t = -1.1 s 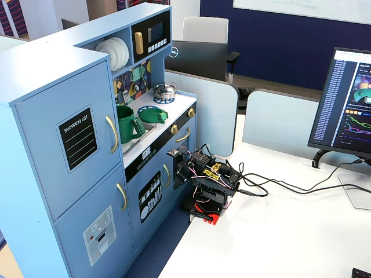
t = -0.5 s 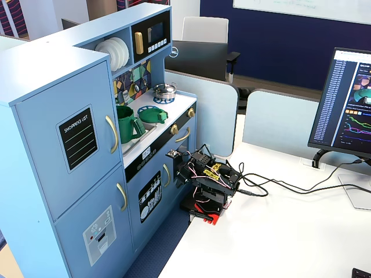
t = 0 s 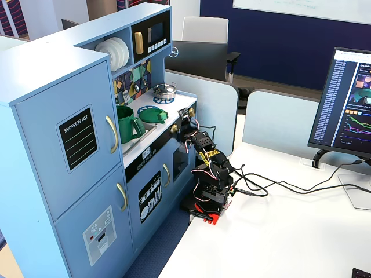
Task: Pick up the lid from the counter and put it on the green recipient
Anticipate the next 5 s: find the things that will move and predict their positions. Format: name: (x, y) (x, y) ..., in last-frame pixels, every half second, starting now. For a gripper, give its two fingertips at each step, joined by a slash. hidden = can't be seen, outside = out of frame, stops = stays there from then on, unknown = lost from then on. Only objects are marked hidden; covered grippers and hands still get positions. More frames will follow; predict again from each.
green lid: (153, 116) (153, 116) (153, 116) (153, 116) (149, 106) (138, 98) (127, 100) (123, 106) (122, 107) (123, 108) (124, 110)
black robot gripper: (176, 142)/(173, 137) (167, 130)/(157, 121) (161, 122)/(154, 115) (158, 121)/(153, 116) (155, 110)/(153, 105) (146, 101)/(144, 97) (135, 102)/(133, 98) (130, 106)/(128, 103) (132, 109)/(132, 105) (139, 115)/(143, 109) (146, 121)/(155, 112)

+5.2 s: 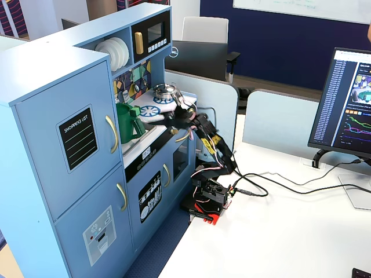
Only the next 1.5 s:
black robot gripper: (148, 123)/(159, 114) (165, 171)/(169, 164) (177, 188)/(176, 186) (175, 189)/(174, 187)

